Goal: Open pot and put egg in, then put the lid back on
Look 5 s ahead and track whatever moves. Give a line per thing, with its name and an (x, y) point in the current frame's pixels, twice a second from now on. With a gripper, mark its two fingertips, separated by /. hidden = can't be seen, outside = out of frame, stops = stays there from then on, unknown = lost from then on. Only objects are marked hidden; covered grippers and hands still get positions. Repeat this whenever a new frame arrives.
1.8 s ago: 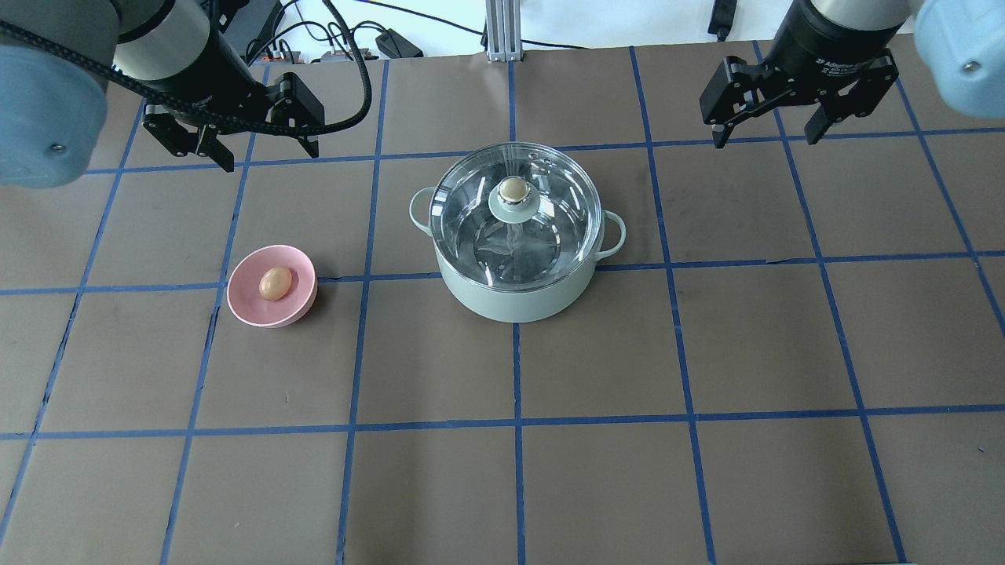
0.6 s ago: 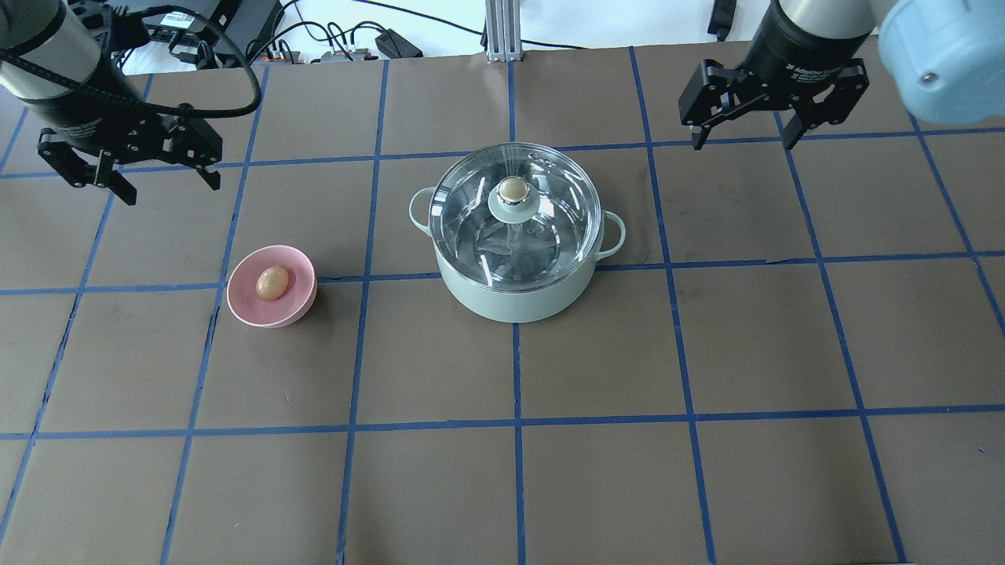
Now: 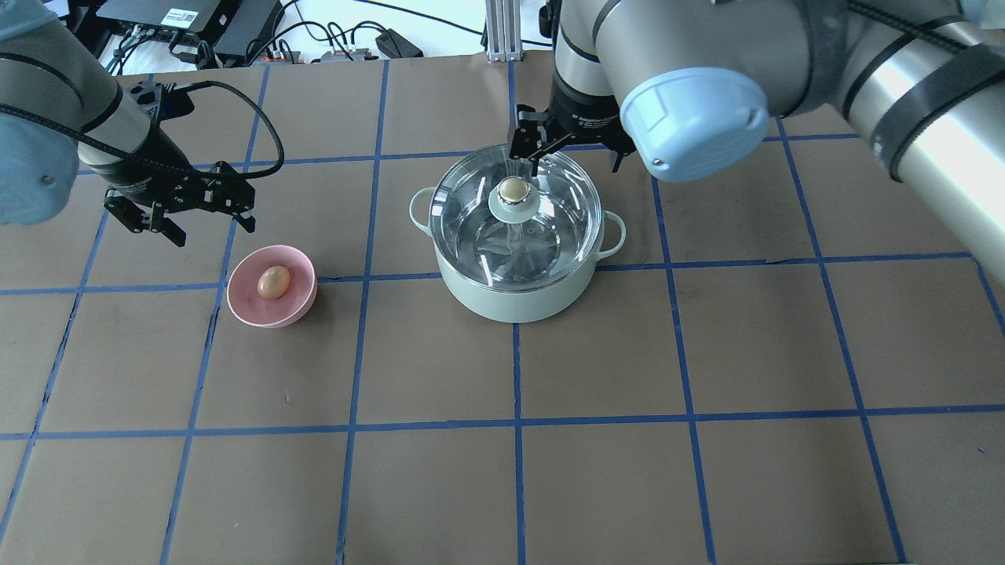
glass pot lid: (517, 215) (517, 215) (517, 215) (517, 215) (527, 211) (572, 196) (617, 180) (662, 174) (707, 171) (751, 169) (766, 173)
robot's left gripper: (186, 243)/(250, 229) (211, 249)/(272, 243) (224, 267)/(282, 262) (235, 279)/(291, 275) (243, 291)/(296, 287) (247, 298)/(298, 293) (247, 293)/(297, 289) (251, 293)/(300, 289) (257, 300)/(305, 296) (260, 300)/(304, 296) (264, 295)/(297, 293)
robot's right gripper: (547, 172)/(620, 170) (501, 188)/(568, 183) (484, 196)/(548, 191) (486, 202)/(544, 197) (496, 203)/(533, 200) (507, 188)/(543, 186) (579, 163)/(619, 160) (656, 149)/(698, 144) (725, 145)/(767, 139) (754, 146)/(795, 140) (753, 155)/(794, 149)

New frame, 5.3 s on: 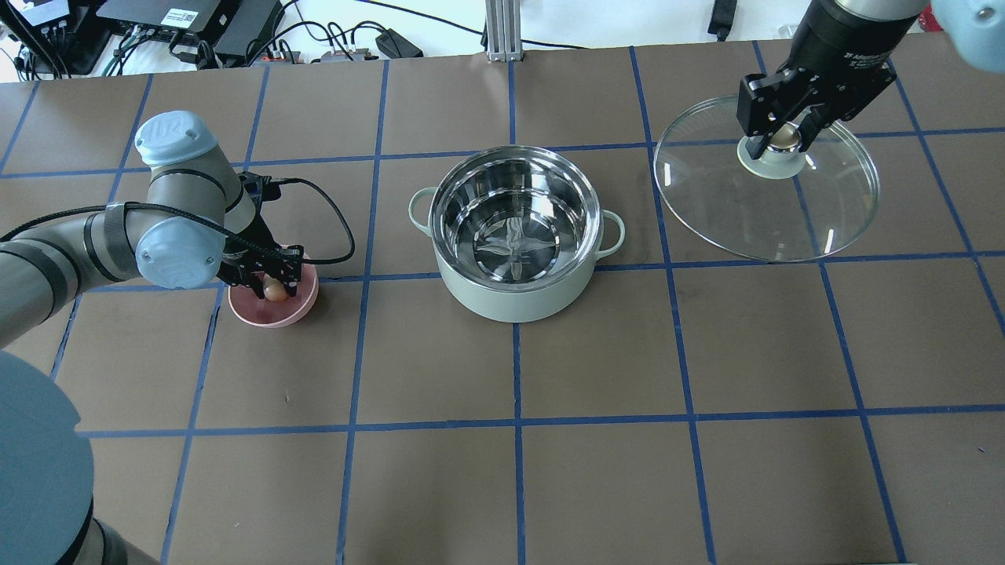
brown egg: (273, 287) (272, 286) (270, 276) (268, 255) (265, 234) (406, 200) (469, 199) (489, 205) (500, 218) (504, 221) (507, 226)
robot's left gripper: (266, 294)/(294, 291) (265, 293)/(292, 291) (261, 289)/(289, 286) (248, 271)/(277, 268) (301, 216)/(332, 210) (410, 196)/(442, 187) (465, 210)/(495, 202) (481, 214)/(510, 207) (491, 225)/(519, 218) (494, 228)/(521, 221) (495, 233)/(523, 225)

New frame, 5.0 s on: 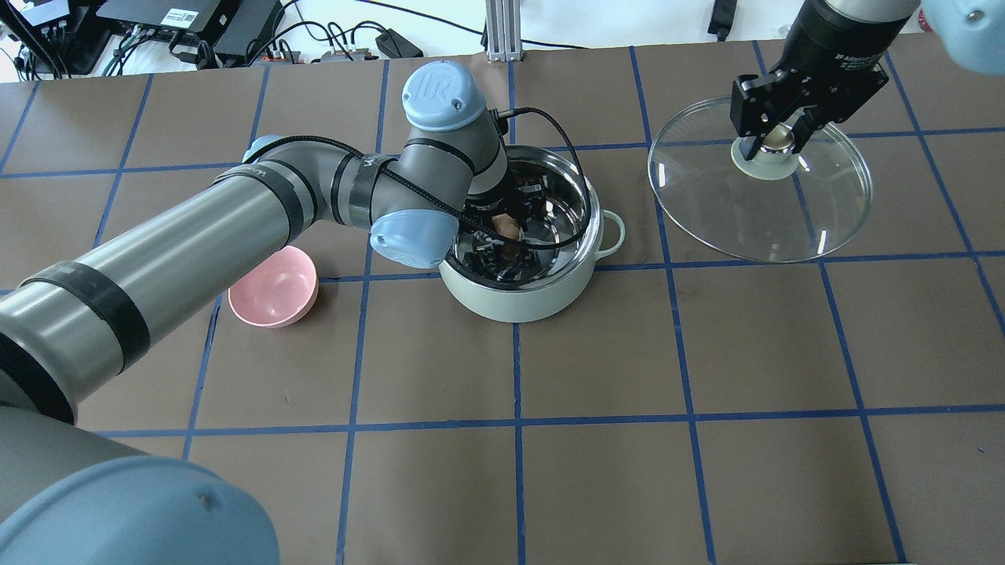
glass pot lid: (760, 177) (760, 177) (745, 176) (740, 174) (740, 177) (735, 176) (643, 188) (574, 198) (532, 204) (518, 208) (513, 211)
brown egg: (507, 226) (512, 231) (507, 231) (493, 240) (468, 246) stops
robot's left gripper: (495, 233)/(523, 226) (503, 239)/(530, 232) (492, 233)/(546, 217) (491, 199)/(549, 181) (443, 165)/(506, 145) (352, 168)/(423, 150) (307, 188)/(385, 176) (282, 181)/(360, 172) (281, 189)/(358, 176) stops
robot's right gripper: (748, 158)/(789, 153) (748, 157)/(790, 152) (734, 156)/(776, 151) (727, 156)/(769, 149) (726, 158)/(768, 151) (711, 156)/(753, 151) (629, 165)/(670, 162) (553, 179)/(593, 177) (507, 187)/(545, 184) (496, 192)/(532, 190) (499, 209)/(534, 206)

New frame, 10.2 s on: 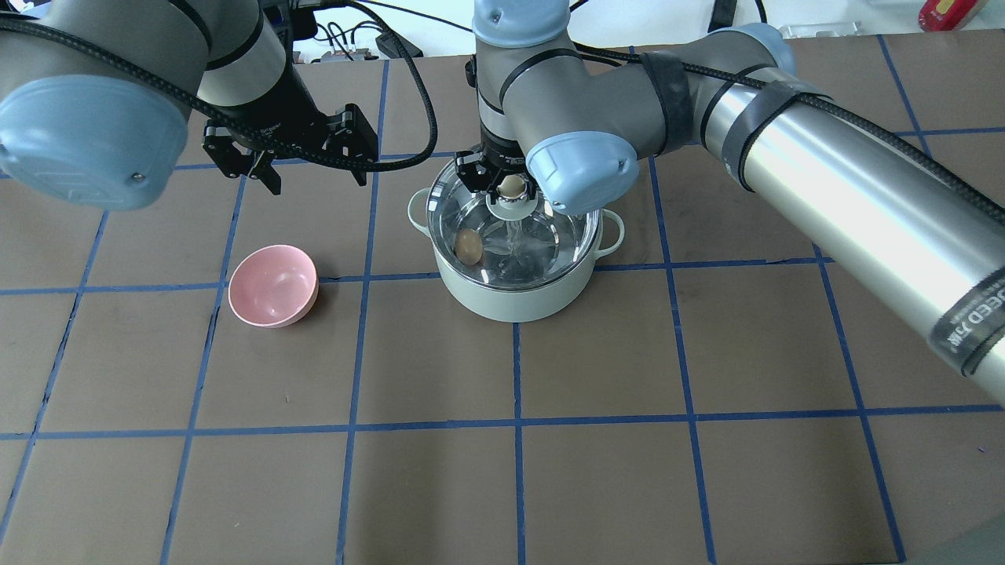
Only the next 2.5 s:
robot's right gripper: (497, 202)/(531, 198) (497, 204)/(532, 200) (486, 195)/(551, 188) (579, 160)/(653, 152) (665, 152)/(749, 145) (690, 159)/(777, 152)

